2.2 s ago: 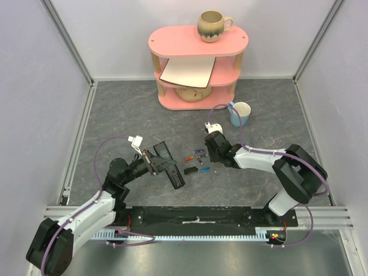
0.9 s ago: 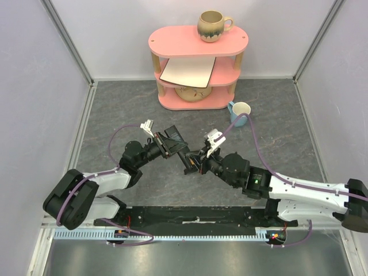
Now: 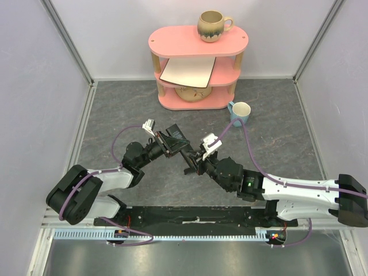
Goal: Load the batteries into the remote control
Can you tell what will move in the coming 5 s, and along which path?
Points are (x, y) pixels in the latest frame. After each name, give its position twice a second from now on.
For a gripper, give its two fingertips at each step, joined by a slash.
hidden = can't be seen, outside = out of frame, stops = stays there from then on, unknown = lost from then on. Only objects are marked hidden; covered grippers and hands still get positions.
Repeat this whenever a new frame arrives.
robot's right gripper: (188, 152)/(188, 152) (188, 154)/(188, 154) (189, 154)/(190, 153) (188, 155)/(191, 153) (189, 155)/(189, 154) (187, 156)/(189, 155) (184, 156)/(191, 152) (181, 150)/(196, 143) (198, 143)/(212, 142) (190, 149)/(202, 150) (189, 150)/(200, 153)

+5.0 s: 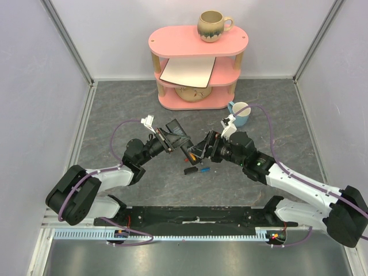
robot's right gripper: (189, 150)/(200, 153) (189, 149)/(199, 153) (188, 149)/(198, 153) (188, 151)/(197, 154) (189, 151)/(196, 155) (189, 152)/(198, 156) (195, 137)/(207, 138) (198, 151)/(211, 149) (192, 154)/(199, 152) (190, 158)/(196, 155) (190, 157)/(196, 154)

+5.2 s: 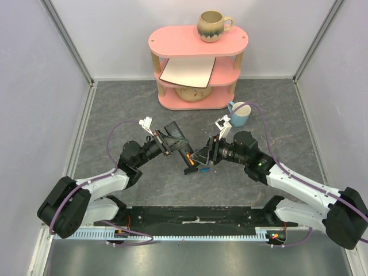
black remote control: (181, 145) (181, 145) (179, 144) (175, 151) (169, 158) (167, 160) stops
orange battery: (190, 159) (190, 159) (189, 158) (184, 165) (178, 171) (177, 173) stops
robot's left gripper: (188, 140)/(188, 140) (187, 141)/(188, 140) (186, 139)/(187, 139) (180, 146)/(181, 145) (172, 153)/(173, 153) (172, 155)/(173, 154) stops
robot's right gripper: (191, 156)/(196, 154) (190, 157)/(195, 156) (188, 156)/(197, 154) (199, 143)/(211, 140) (200, 169)/(213, 163) (203, 173)/(215, 167) (201, 173)/(214, 168) (201, 170)/(210, 167) (204, 167)/(211, 165) (224, 152)/(231, 155) (228, 158)/(234, 162)

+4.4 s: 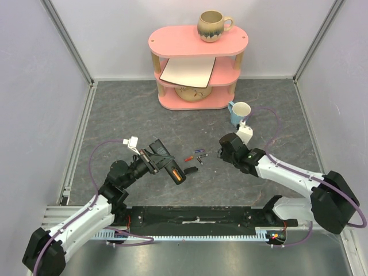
black remote control: (167, 162) (167, 162) (168, 162) (168, 162) (168, 162) (169, 163) (169, 163) (169, 163) (173, 162) (179, 156) (179, 155)
orange battery: (177, 175) (177, 174) (177, 174) (178, 175) (178, 175) (178, 175) (178, 176) (178, 177) (181, 174) (188, 169) (188, 168)
blue battery: hidden hidden hidden (229, 161) (230, 161) hidden hidden hidden hidden (196, 156) (191, 167)
robot's left gripper: (172, 156)/(173, 156) (172, 155)/(173, 155) (172, 156)/(173, 156) (172, 157)/(173, 156) (173, 157)/(174, 157) (173, 158)/(174, 158) (174, 158)/(175, 158) (174, 158)/(175, 158) (177, 158)/(178, 157) (184, 151)/(185, 151) (185, 150)/(186, 150)
robot's right gripper: (220, 151)/(227, 154) (227, 155)/(233, 159) (225, 156)/(235, 163) (215, 151)/(230, 152) (222, 155)/(232, 150) (224, 163)/(233, 159) (224, 163)/(230, 160) (226, 163)/(227, 163) (222, 161)/(222, 161) (199, 161)/(199, 161) (192, 169)/(192, 169)

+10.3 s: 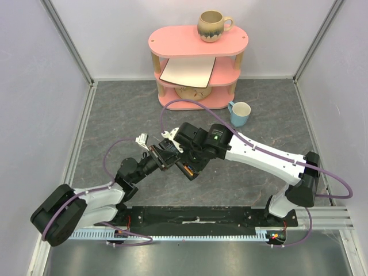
blue battery: (190, 168) hidden hidden hidden hidden hidden hidden (209, 187) (216, 189) stops
robot's right gripper: (194, 169)/(194, 169) (198, 169)/(198, 169) (197, 173)/(197, 173) (196, 174)/(196, 174) (196, 174)/(196, 174) (193, 171)/(193, 171) (192, 172)/(193, 170) (192, 172)/(195, 168) (194, 153)/(203, 145) (216, 168)/(226, 164) (203, 161)/(215, 157)

